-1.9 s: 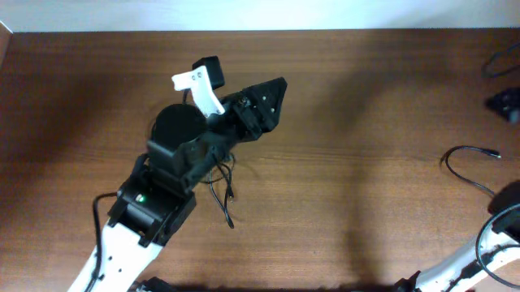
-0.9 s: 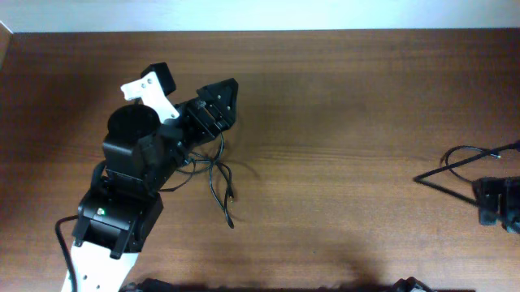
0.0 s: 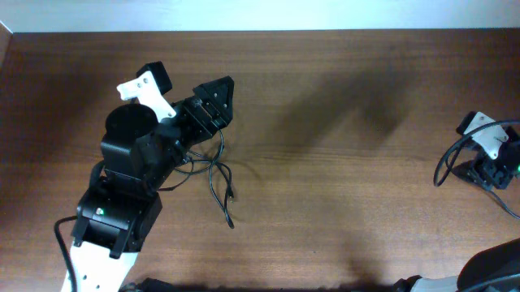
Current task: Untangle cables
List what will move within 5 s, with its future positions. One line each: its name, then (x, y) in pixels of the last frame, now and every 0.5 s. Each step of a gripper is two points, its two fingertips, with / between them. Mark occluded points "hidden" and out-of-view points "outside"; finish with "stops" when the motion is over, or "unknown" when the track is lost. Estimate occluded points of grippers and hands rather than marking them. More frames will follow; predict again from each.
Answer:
black cable 1: (479, 174) (479, 174) (479, 174) (480, 172) (483, 161) (489, 124) (509, 114) (513, 180) (512, 193) hidden (512, 193)
robot's left gripper: (198, 98)/(230, 80) (196, 96)/(228, 78) (196, 96)/(227, 78) (195, 95)/(227, 76) (195, 94)/(227, 76) (195, 94)/(227, 76) (196, 96)/(228, 77) (197, 98)/(229, 80) (195, 94)/(234, 84) (150, 113)/(194, 100) (105, 154)/(145, 125)
robot's right gripper: (451, 171)/(465, 149) (468, 190)/(480, 170) (470, 198)/(483, 182) (467, 185)/(467, 185) (460, 148)/(460, 148) (476, 89)/(476, 89) outside outside outside (373, 75)/(391, 44) (306, 116)/(323, 87)

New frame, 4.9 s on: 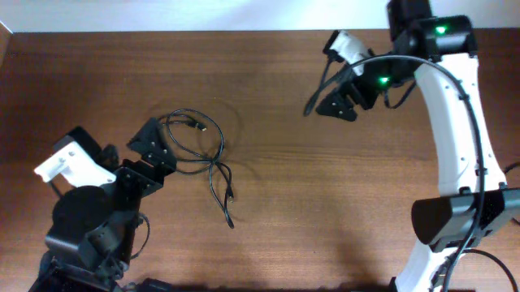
black cable 2: (197, 161) (197, 161) (197, 161) (197, 161) (197, 161) (197, 161) (197, 161) (197, 161) (196, 160) (203, 138) (285, 98)
black cable 3: (193, 151) (193, 151) (193, 151) (193, 151) (193, 151) (193, 151) (193, 151) (193, 151) (193, 151) (200, 136) (292, 116)
robot's left gripper: (114, 147)/(153, 121) (101, 175)/(143, 145) (85, 196)/(122, 157) (94, 182)/(143, 155) (102, 176)/(153, 158) (116, 169)/(166, 151) (118, 165)/(166, 144) (122, 161)/(169, 141) stops
robot's right gripper: (316, 111)/(333, 82) (291, 131)/(315, 95) (342, 133)/(393, 96) (336, 119)/(387, 80) (339, 160)/(384, 132) (307, 192)/(344, 170) (243, 190)/(268, 181) (227, 182)/(248, 182) (220, 198)/(220, 198) (244, 138)/(244, 138) (282, 29)/(282, 29)

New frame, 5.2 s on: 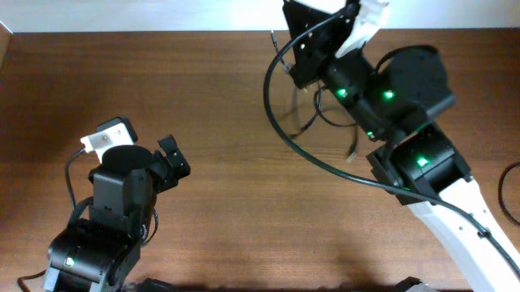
black cable 2: (313, 85) (288, 39) (315, 34) (340, 43) (381, 58) (504, 112) (509, 125) (510, 153) (510, 161) stops
black cable 3: (323, 109) (263, 144) (280, 134) (292, 142) (302, 148) stops
robot's left gripper: (123, 159)/(171, 139) (125, 158)/(173, 138) (126, 156)/(173, 136) (128, 156)/(175, 136) (130, 156)/(177, 136) (145, 150)/(191, 133) (150, 142)/(195, 125) (153, 141)/(198, 125) (150, 136)/(196, 121) (157, 140)/(202, 126) (157, 140)/(203, 127)
robot's right gripper: (289, 4)/(289, 4) outside outside outside outside outside outside outside (350, 84)/(386, 75) (261, 123)/(293, 117) (260, 139)/(287, 136)

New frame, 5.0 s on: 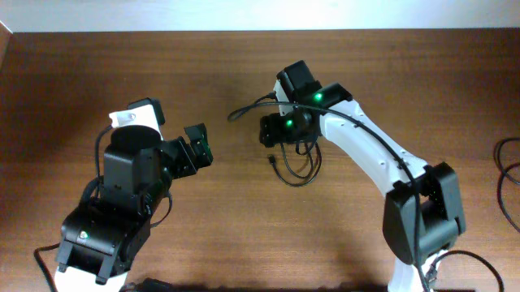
black cable 3: (302, 148) (294, 81) (351, 46) (512, 69) hidden hidden (518, 216) hidden hidden hidden hidden
robot's left gripper: (157, 140)/(203, 127) (157, 139)/(203, 127) (157, 140)/(203, 129) (157, 140)/(204, 131) (158, 140)/(205, 131) (140, 138)/(192, 135) (91, 135)/(149, 121) (91, 142)/(149, 128) (93, 147)/(150, 133) (93, 148)/(151, 134) (92, 167)/(145, 151)
robot's right gripper: (260, 139)/(287, 136) (256, 96)/(256, 96) outside outside outside outside outside (463, 91)/outside (406, 179)/(463, 167) (402, 184)/(458, 172) (402, 184)/(457, 172)

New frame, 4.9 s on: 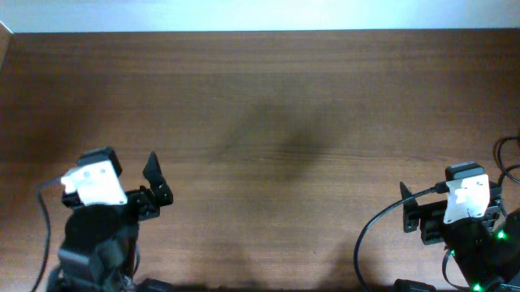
robot's left gripper: (98, 167)/(153, 154) (93, 168)/(136, 155) (106, 188)/(144, 169) (113, 185)/(158, 174) (129, 179)/(173, 175) stops
robot's right gripper: (402, 184)/(457, 172) (402, 184)/(457, 172) (402, 184)/(457, 172) (402, 184)/(457, 172) (402, 184)/(457, 172) (402, 184)/(457, 172) (400, 190)/(456, 180) (395, 168)/(449, 162) (387, 169)/(434, 170) (381, 175)/(425, 177) (381, 175)/(425, 177)

